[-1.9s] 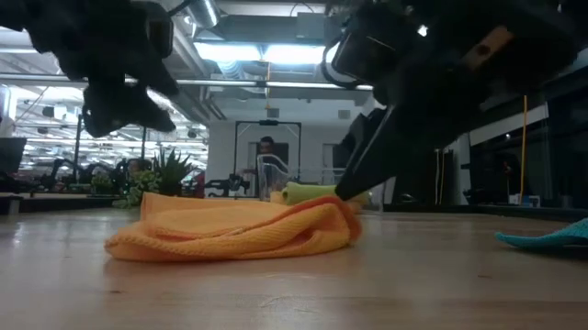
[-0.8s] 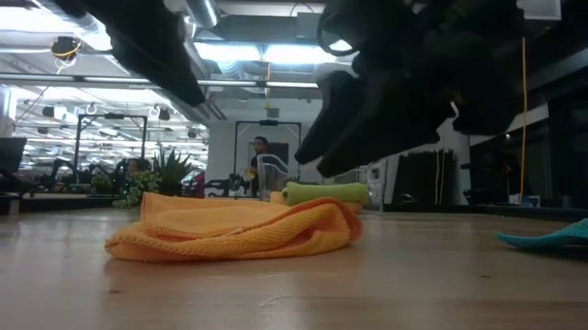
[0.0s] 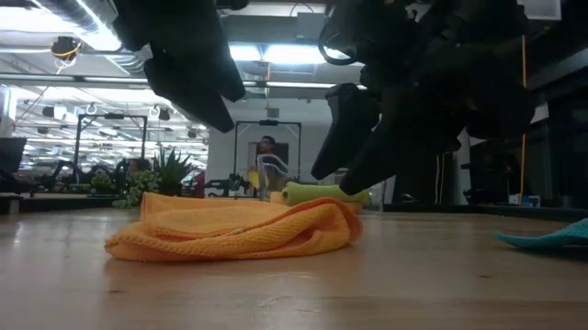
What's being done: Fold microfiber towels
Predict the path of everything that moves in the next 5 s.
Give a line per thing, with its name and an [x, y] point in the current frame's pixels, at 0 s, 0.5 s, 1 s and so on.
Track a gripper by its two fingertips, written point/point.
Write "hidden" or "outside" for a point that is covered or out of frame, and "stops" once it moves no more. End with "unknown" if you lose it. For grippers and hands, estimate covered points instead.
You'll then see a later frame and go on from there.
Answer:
robot's left gripper: [229, 127]/[238, 97] [235, 121]/[246, 86] [228, 127]/[231, 106] [221, 140]/[221, 123] [210, 152]/[207, 136] [209, 215]/[202, 220] [172, 223]/[157, 224] [166, 255]/[141, 273] [174, 257]/[157, 276] [176, 256]/[159, 278] [171, 258]/[155, 277]
robot's right gripper: [346, 191]/[316, 177] [346, 191]/[316, 177] [345, 191]/[316, 177] [345, 190]/[315, 177] [344, 190]/[315, 177] [374, 197]/[325, 185] [370, 245]/[318, 221] [365, 240]/[316, 219] [367, 253]/[323, 233] [338, 240]/[299, 221] [333, 281]/[312, 265]

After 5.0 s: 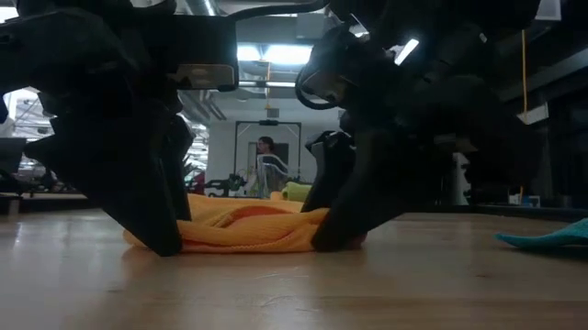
orange microfiber towel: [243, 225] [247, 213] [251, 201] [256, 178] [262, 149] [260, 155] [255, 160] [254, 167] [254, 175] [258, 183] [264, 189]
robot's left gripper: [171, 258]/[155, 277] [157, 265]/[155, 268] [154, 245]/[154, 245] [165, 135]/[164, 135] [176, 110]/[175, 110] [203, 128]/[199, 109] [221, 138]/[223, 105] [91, 145]/[78, 127] [119, 188]/[117, 202] [154, 201]/[152, 219] [188, 207]/[186, 223]
robot's right gripper: [333, 281]/[312, 265] [319, 271]/[318, 270] [331, 232]/[330, 232] [382, 192]/[380, 194] [370, 137]/[368, 140] [356, 145]/[354, 147] [321, 149]/[320, 151] [324, 153]/[323, 154] [310, 164]/[310, 165] [302, 172]/[302, 173] [306, 183]/[306, 184]

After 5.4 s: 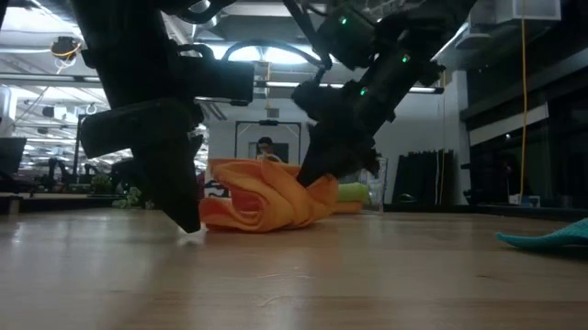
orange microfiber towel: [267, 195] [264, 201] [253, 204] [238, 206] [207, 203] [175, 205] [175, 205] [175, 205] [175, 205] [175, 205] [166, 178]
robot's left gripper: [197, 213]/[196, 227] [239, 167]/[243, 173] [279, 144]/[290, 154] [230, 202]/[236, 214] [181, 224]/[180, 240] [175, 95]/[170, 95] [154, 39]/[148, 30] [157, 40]/[153, 32] stops
robot's right gripper: [299, 188]/[305, 192] [288, 208]/[295, 211] [289, 209]/[296, 212] [281, 204]/[287, 209] [313, 140]/[317, 149] [343, 123]/[343, 132] [252, 151]/[253, 155] [251, 158]/[254, 159] [255, 165]/[261, 174] [254, 196]/[263, 195] [251, 179]/[251, 179]

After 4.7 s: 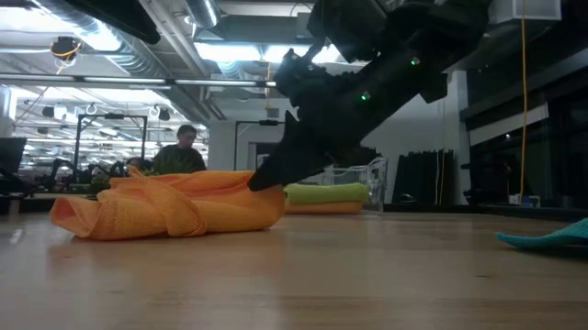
orange microfiber towel: [175, 205] [161, 159] [211, 142] [231, 136] [234, 137] [238, 139] [241, 141] [242, 143] stops
robot's left gripper: [159, 40]/[155, 32] [159, 40]/[156, 32] [159, 40]/[156, 31] [195, 34]/[205, 28] [206, 86]/[215, 77] [205, 88]/[216, 77] [212, 89]/[225, 76] [236, 32]/[247, 8] [236, 67]/[249, 42] [239, 101]/[250, 92] [197, 118]/[203, 119]
robot's right gripper: [250, 186]/[259, 188] [235, 114]/[235, 114] [259, 54]/[259, 54] [261, 53]/[261, 53] [261, 54]/[261, 54] [262, 56]/[262, 56] [266, 60]/[266, 60] [268, 69]/[269, 69] stops

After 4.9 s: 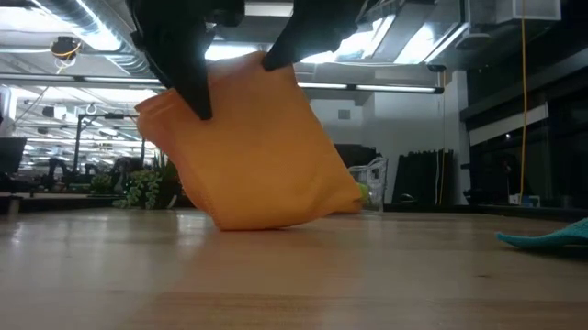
orange microfiber towel: [244, 146] [244, 145] [241, 144] [236, 133] [220, 108] [195, 91] [152, 124] [183, 154] [195, 171] [203, 183] [201, 186]
robot's left gripper: [201, 117]/[208, 118] [176, 124]/[178, 125] [173, 125]/[174, 125] [172, 82]/[172, 81] [133, 41]/[133, 41] outside outside [111, 89]/[111, 89] [141, 124]/[141, 124] [146, 164]/[146, 164] [148, 163]/[148, 163]
robot's right gripper: [266, 67]/[266, 67] [266, 67]/[266, 67] [266, 66]/[266, 66] [265, 65]/[265, 65] [260, 23]/[260, 23] outside [240, 42]/[240, 42] [242, 85]/[243, 85] [251, 128]/[251, 128] [254, 148]/[254, 148] [259, 154]/[259, 154]

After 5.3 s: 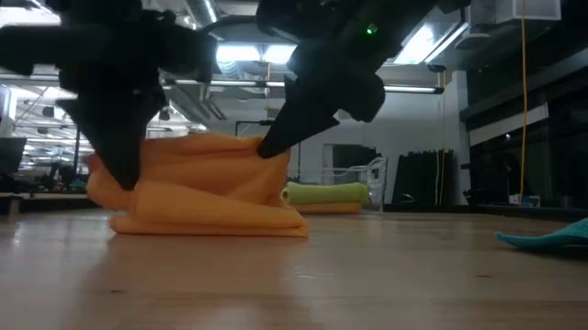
orange microfiber towel: [198, 187] [195, 194] [191, 202] [191, 202] [191, 202] [187, 207] [185, 215] [191, 214] [191, 214] [191, 214] [198, 214]
robot's left gripper: [132, 186]/[132, 186] [117, 186]/[106, 189] [89, 102]/[63, 91] [111, 42]/[91, 31] [154, 97]/[149, 88] [155, 99]/[150, 91] [154, 99]/[149, 91] [161, 101]/[158, 89] [179, 141]/[177, 133] [178, 181]/[175, 178] [181, 185]/[177, 182]
robot's right gripper: [263, 155]/[263, 155] [288, 180]/[286, 176] [352, 152]/[345, 149] [402, 111]/[387, 110] [260, 102]/[261, 115] [155, 216]/[169, 215] [167, 144]/[177, 151] [307, 60]/[307, 82] [329, 114]/[338, 151] [303, 166]/[328, 222] [252, 181]/[285, 230]

